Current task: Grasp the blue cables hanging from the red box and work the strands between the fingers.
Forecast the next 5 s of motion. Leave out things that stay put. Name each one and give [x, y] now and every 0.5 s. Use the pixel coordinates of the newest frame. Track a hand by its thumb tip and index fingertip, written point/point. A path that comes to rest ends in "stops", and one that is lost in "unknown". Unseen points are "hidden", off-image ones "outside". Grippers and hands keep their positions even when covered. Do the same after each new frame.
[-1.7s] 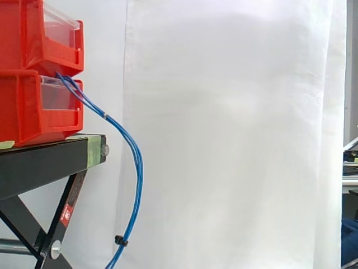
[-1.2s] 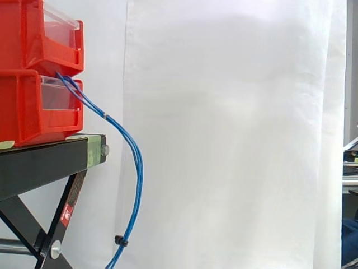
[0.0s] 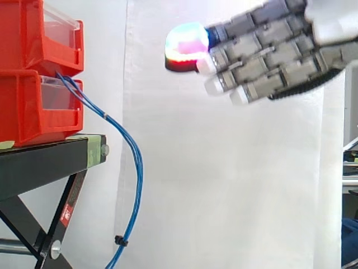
five-fingered robot hand: [253, 0]/[175, 42] [251, 31]/[175, 104] [225, 65]/[156, 141] [203, 76]/[141, 143] [195, 79]/[138, 139] [186, 84]/[132, 138] [173, 76]/[123, 127] [168, 69]/[121, 120] [163, 89]/[120, 134] [119, 150]/[81, 192] [112, 133]/[70, 176]

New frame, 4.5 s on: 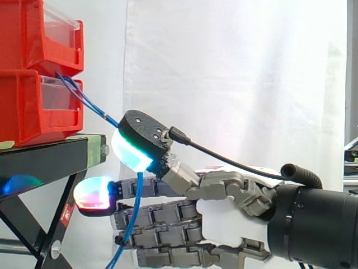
blue cable bundle: [138, 163] [138, 163] [138, 163] [137, 163] [137, 164] [138, 164] [137, 164] [136, 164] [138, 164] [152, 162] [163, 163]
five-fingered robot hand: [119, 150]/[81, 192] [112, 133]/[70, 176] [109, 123]/[64, 169] [109, 117]/[62, 168] [108, 112]/[59, 166] [109, 112]/[60, 166] [108, 110]/[60, 164] [108, 109]/[59, 165] [108, 108]/[59, 166] [108, 108]/[60, 169] [108, 109]/[60, 172]

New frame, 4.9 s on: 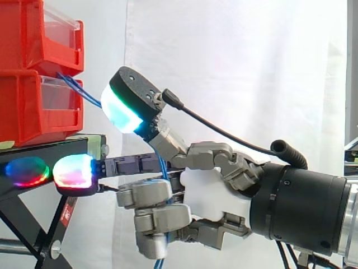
blue cable bundle: [162, 163] [164, 165] [165, 167] [167, 172] [169, 175] [171, 176] [173, 177] stops
five-fingered robot hand: [109, 108]/[60, 170] [104, 113]/[59, 176] [99, 118]/[58, 183] [97, 140]/[62, 201] [98, 158]/[67, 216] [99, 167]/[70, 224] [100, 174]/[73, 230] [101, 175]/[73, 231] stops

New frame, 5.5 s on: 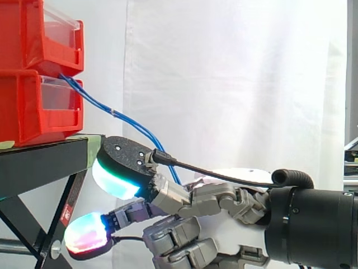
blue cable bundle: [174, 178] [178, 161] [192, 144] [194, 138] [200, 127] [209, 119] [212, 118] [213, 118] [215, 119] [217, 115] [218, 103]
five-fingered robot hand: [99, 179]/[72, 234] [93, 139]/[64, 206] [115, 93]/[87, 170] [125, 58]/[95, 138] [126, 31]/[97, 101] [127, 27]/[105, 80] [126, 37]/[111, 74] [126, 46]/[116, 74] [128, 55]/[121, 76] [130, 63]/[126, 79] [131, 61]/[126, 75]

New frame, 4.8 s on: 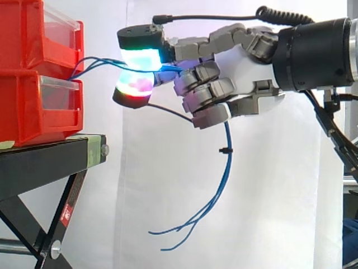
blue cable bundle: [215, 108] [222, 96] [222, 96] [222, 93] [222, 91] [223, 88] [220, 86] [218, 83] [216, 86] stops
five-fingered robot hand: [130, 64]/[126, 78] [134, 55]/[126, 69] [133, 58]/[129, 71] [136, 63]/[125, 67] [138, 68]/[121, 64] [141, 73]/[117, 61] [138, 67]/[116, 56] [135, 60]/[119, 50] [132, 58]/[116, 47] [132, 52]/[115, 45] [132, 41]/[116, 44]

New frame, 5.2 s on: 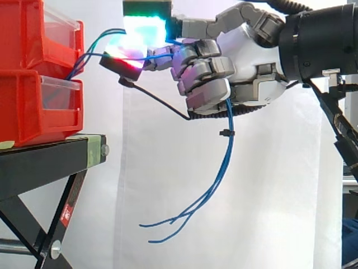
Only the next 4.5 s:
blue cable bundle: [214, 87] [215, 89] [216, 92] [216, 94] [218, 96] [220, 98] [222, 98] [226, 98] [229, 98] [223, 85]
five-fingered robot hand: [132, 37]/[117, 44] [132, 33]/[121, 45] [132, 29]/[125, 46] [132, 35]/[125, 52] [133, 44]/[123, 58] [134, 48]/[124, 61] [135, 51]/[123, 64] [137, 57]/[119, 69] [138, 63]/[118, 73] [132, 50]/[113, 60]

